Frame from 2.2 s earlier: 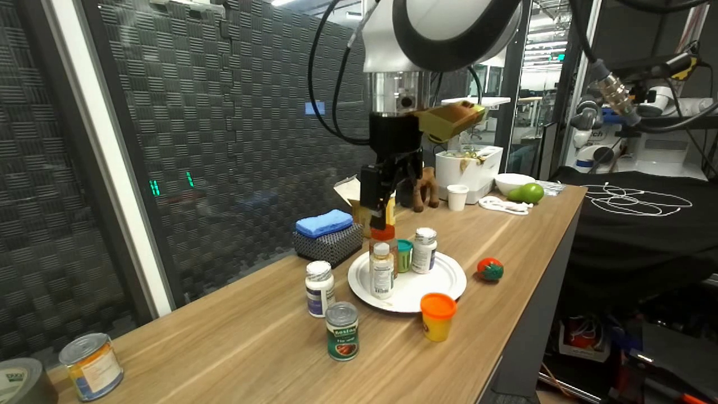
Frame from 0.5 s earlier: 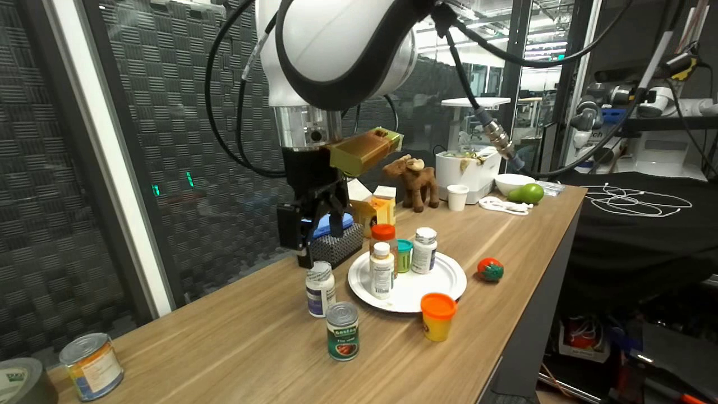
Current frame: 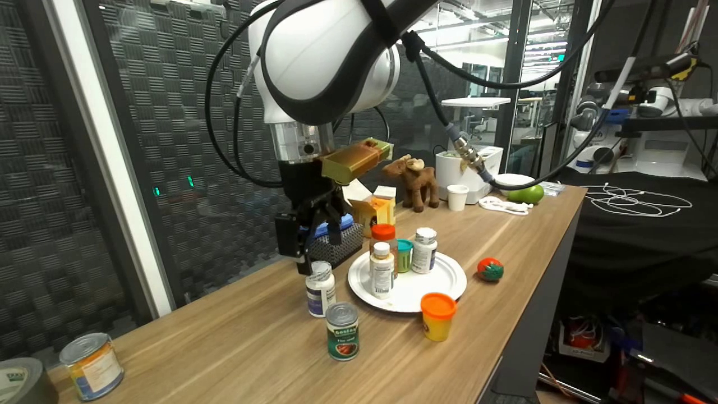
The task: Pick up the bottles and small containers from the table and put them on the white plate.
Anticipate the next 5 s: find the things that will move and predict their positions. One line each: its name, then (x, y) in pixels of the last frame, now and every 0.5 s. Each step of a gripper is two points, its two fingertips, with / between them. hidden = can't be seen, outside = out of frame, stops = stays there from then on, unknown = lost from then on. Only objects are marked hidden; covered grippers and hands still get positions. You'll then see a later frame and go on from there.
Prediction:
white pill bottle with blue label: (320, 290) (320, 290) (321, 287) (327, 265) (357, 236) (405, 206) (435, 199) (435, 226) (436, 253) (434, 264) (432, 264)
gripper: (335, 244)/(308, 272) (337, 252)/(310, 279) (330, 261)/(317, 274) (331, 252)/(317, 265) (361, 200)/(348, 209) (414, 157)/(401, 166) (454, 182)/(444, 195) (460, 216)/(451, 230) (446, 235)/(435, 247) (443, 243)/(431, 255) (443, 240)/(428, 254)

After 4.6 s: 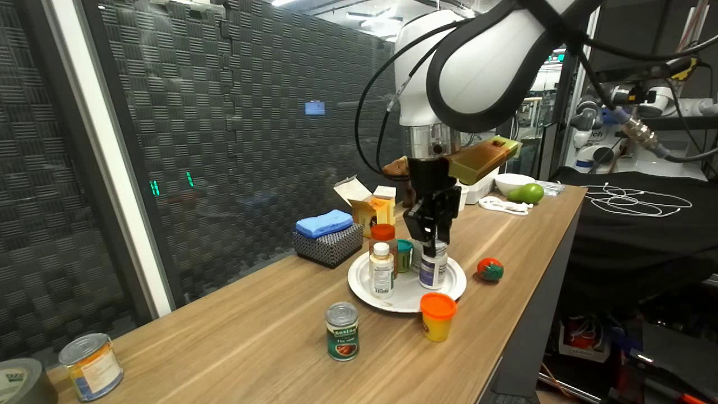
gripper: (443, 244)/(431, 255) (444, 235)/(425, 252) (450, 205)/(424, 226) (453, 216)/(427, 246) (455, 240)/(432, 275) (454, 265)/(434, 301) (447, 282)/(432, 319) (441, 285)/(425, 320) (437, 285)/(421, 320) (438, 293)/(425, 319) (436, 296)/(426, 315)

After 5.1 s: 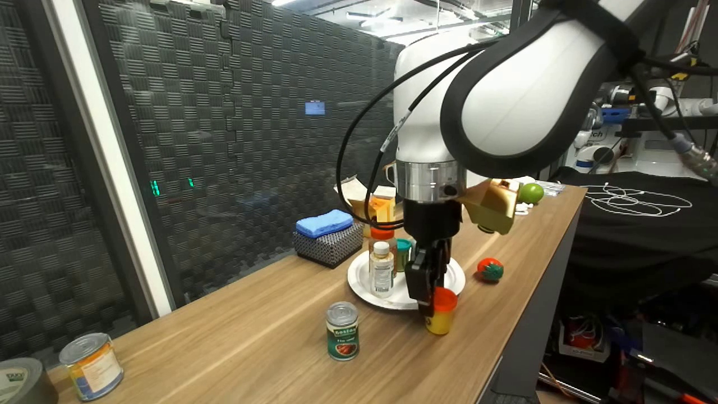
yellow tub with orange lid: (440, 311) (450, 298) (440, 281) (426, 267) (413, 265) (408, 262) (410, 265) (413, 271) stops
gripper: (436, 294)/(427, 314) (443, 279)/(438, 298) (434, 268)/(431, 286) (421, 252)/(415, 268) (408, 253)/(401, 268) (403, 247)/(396, 262) (405, 252)/(399, 268) (409, 259)/(405, 276) (411, 252)/(404, 280) (407, 239)/(399, 268) (414, 213)/(408, 244)

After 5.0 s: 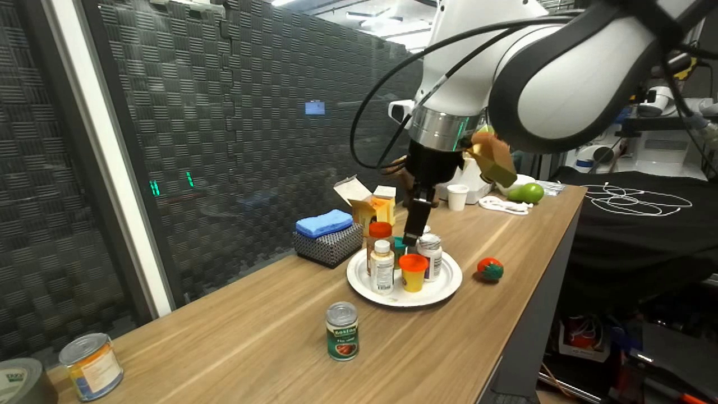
green tomato can: (342, 331) (342, 331) (342, 331) (342, 331) (342, 331) (342, 331) (342, 331) (345, 323) (351, 310) (388, 292) (420, 279)
gripper: (414, 213)/(408, 244) (456, 204)/(443, 235) (441, 219)/(407, 250) (395, 260)/(347, 292) (372, 288)/(320, 324) (367, 295)/(314, 327) (366, 292)/(315, 319) (359, 306)/(325, 324) (358, 299)/(334, 311) (392, 259)/(370, 267) (435, 265)/(413, 273)

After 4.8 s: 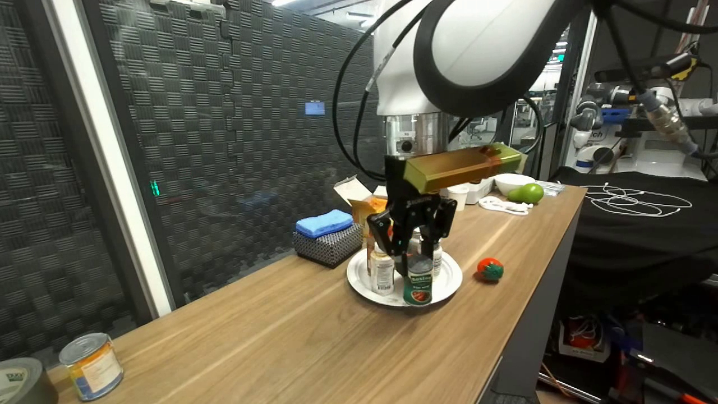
gripper: (425, 264)/(403, 273) (435, 260)/(414, 267) (438, 260)/(417, 267) (432, 260)/(411, 266) (422, 259)/(402, 264) (420, 261)/(399, 267) (430, 248)/(387, 258) (451, 224)/(408, 232) (498, 232)/(464, 248) (501, 235)/(480, 257) (502, 255)/(487, 278)

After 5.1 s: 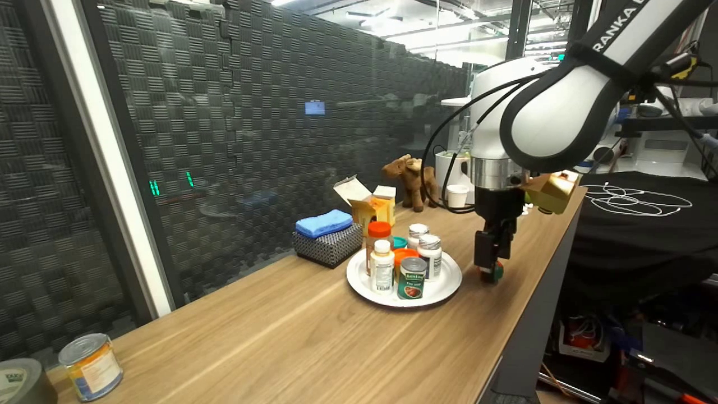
red and green toy strawberry: (489, 269) (488, 270) (487, 264) (486, 256) (481, 257) (470, 267) (460, 274) (453, 275) (440, 270) (436, 270) (430, 281)
gripper: (503, 259)/(489, 282) (496, 269)/(488, 284) (491, 266)/(484, 279) (494, 255)/(487, 268) (486, 254)/(482, 269) (480, 270)/(477, 286) (464, 270)/(460, 285) (460, 273)/(456, 288) (448, 269)/(441, 283) (442, 268)/(435, 282) (446, 256)/(431, 281)

